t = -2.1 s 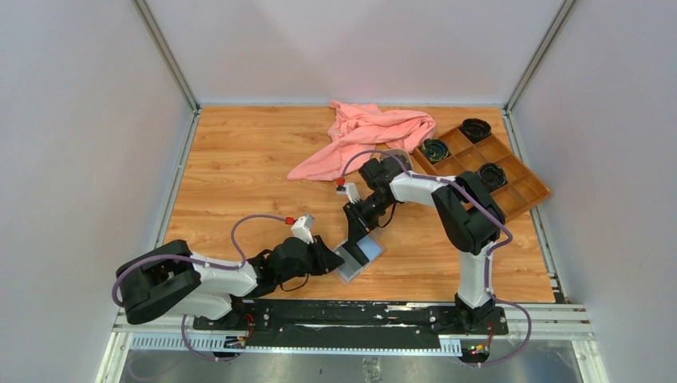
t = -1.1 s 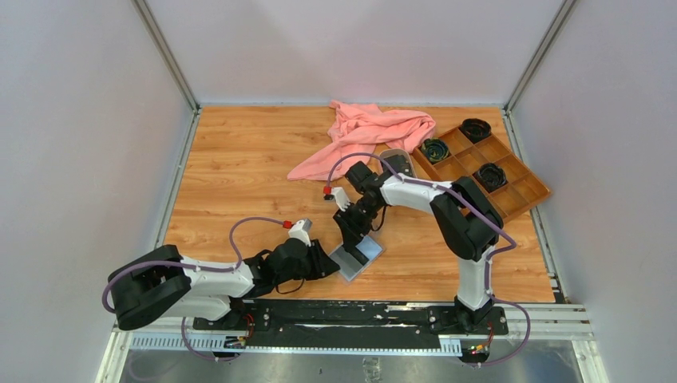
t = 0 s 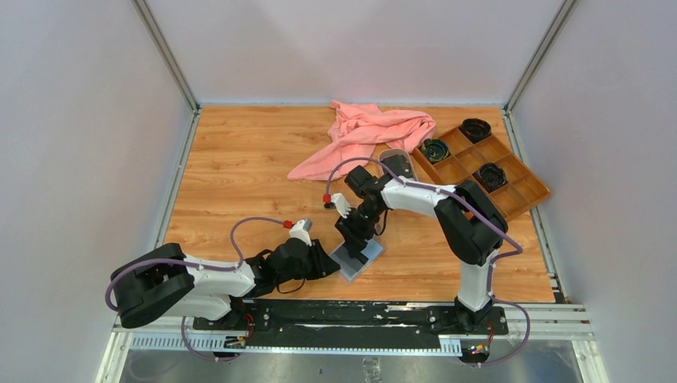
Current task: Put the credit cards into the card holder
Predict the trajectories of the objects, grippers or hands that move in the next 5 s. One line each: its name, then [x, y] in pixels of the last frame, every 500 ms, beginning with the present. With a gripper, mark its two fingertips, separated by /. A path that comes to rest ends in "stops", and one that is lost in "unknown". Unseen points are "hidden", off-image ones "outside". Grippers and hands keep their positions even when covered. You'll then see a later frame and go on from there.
black credit card: [355, 255] [351, 261] stops
robot's left gripper: [335, 266]/[339, 266] [335, 266]/[340, 266] [330, 267]/[336, 266] [325, 265]/[332, 265] [322, 258]/[336, 257] [320, 259]/[337, 256] [320, 261]/[336, 257] [319, 262]/[336, 258] [319, 266]/[337, 261] [325, 265]/[343, 258] [326, 270]/[342, 262]
robot's right gripper: [350, 257]/[354, 250] [349, 263]/[351, 257] [351, 267]/[354, 258] [358, 259]/[357, 249] [366, 258]/[365, 252] stops

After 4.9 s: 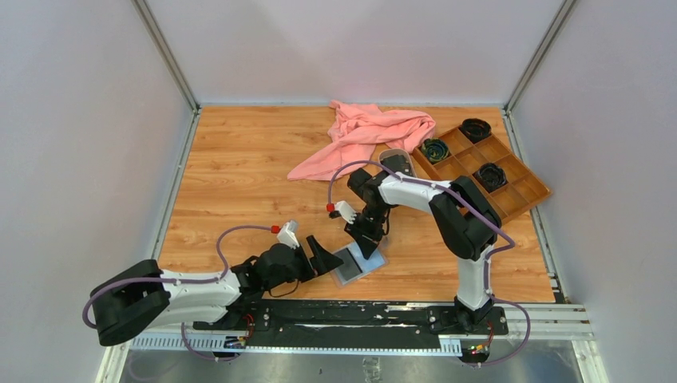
robot's left gripper: [325, 268]/[342, 261] [336, 269]/[351, 260] [331, 269]/[345, 261] [341, 260]/[353, 255] [336, 265]/[349, 261] [334, 272]/[350, 268] [334, 270]/[350, 265] [332, 271]/[348, 264] [338, 268]/[353, 260] [341, 264]/[354, 257] [348, 259]/[358, 254]
robot's right gripper: [366, 257]/[367, 257] [368, 258]/[368, 257] [367, 257]/[368, 256] [379, 229]/[383, 221] [385, 230]/[388, 224] [371, 251]/[371, 250] [373, 255]/[374, 255] stops

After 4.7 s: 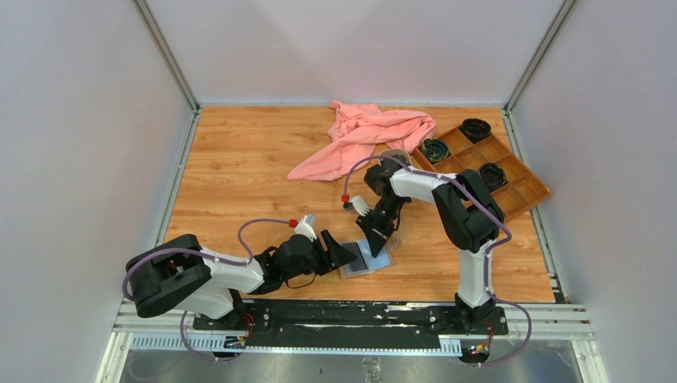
pink card holder with blue sleeves: [365, 258] [368, 256] [370, 255] [370, 255] [371, 255] [378, 252] [391, 248] stops
black credit card: [355, 257] [358, 256] [360, 255] [360, 255] [360, 255] [368, 253] [381, 249] [385, 249] [386, 249] [386, 249] hidden
robot's left gripper: [346, 262]/[356, 256] [349, 260]/[358, 255] [353, 258]/[362, 253] [353, 258]/[363, 253] [353, 258]/[363, 253] [361, 255]/[370, 251] [375, 253]/[384, 250] [378, 252]/[386, 249] stops
robot's right gripper: [374, 256]/[374, 256] [374, 250]/[375, 248] [392, 232]/[397, 224] [399, 239]/[403, 232] [402, 242]/[402, 242] [389, 236]/[389, 236] [386, 225]/[387, 224] [423, 229]/[430, 223] [425, 233]/[428, 231] [426, 235]/[428, 234] [422, 229]/[422, 229]

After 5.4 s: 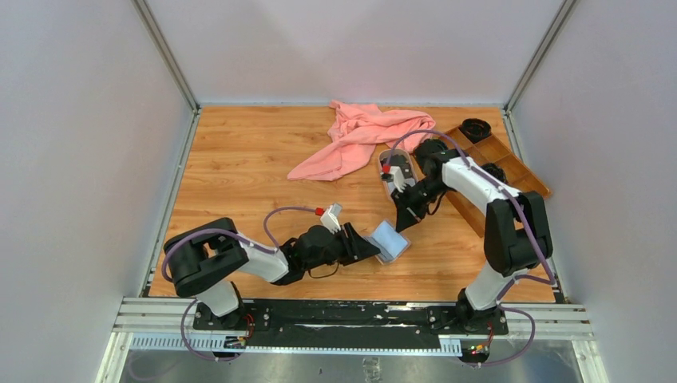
robot's left gripper: [374, 252]/[380, 250] [381, 243]/[388, 240] [378, 237]/[384, 234] [379, 235]/[380, 234] [380, 235]/[380, 235] [380, 235]/[380, 235] [380, 235]/[380, 235] [380, 235]/[380, 235] [380, 235]/[380, 235] [380, 235]/[380, 235] [374, 236]/[377, 235]
robot's right gripper: [397, 230]/[397, 230] [388, 231]/[388, 231] [395, 222]/[395, 222] [392, 225]/[392, 225] [388, 232]/[388, 232] [386, 232]/[386, 232] [385, 232]/[385, 232] [385, 233]/[385, 233] [384, 234]/[384, 234] [383, 237]/[383, 237] [380, 229]/[383, 220]

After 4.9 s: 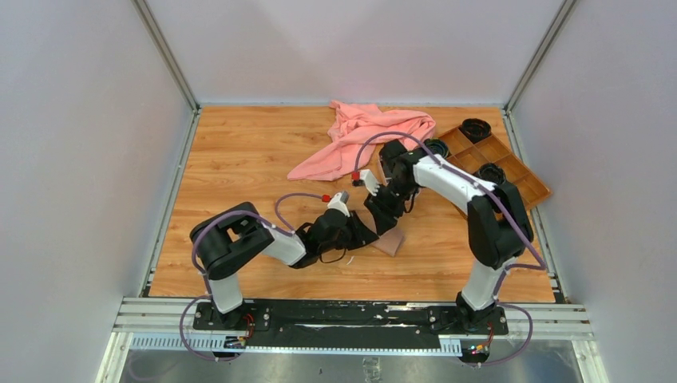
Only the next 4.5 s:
robot's left gripper: [376, 236]/[378, 236] [354, 221]/[361, 222] [290, 206]/[316, 215] [239, 186]/[271, 195] [234, 162]/[270, 163] [243, 186]/[271, 185] stops
robot's right gripper: [379, 233]/[381, 225] [418, 207]/[426, 192] [437, 203]/[460, 179] [436, 184]/[461, 163] [436, 186]/[462, 164] [441, 183]/[472, 167] [444, 178]/[476, 165] stops

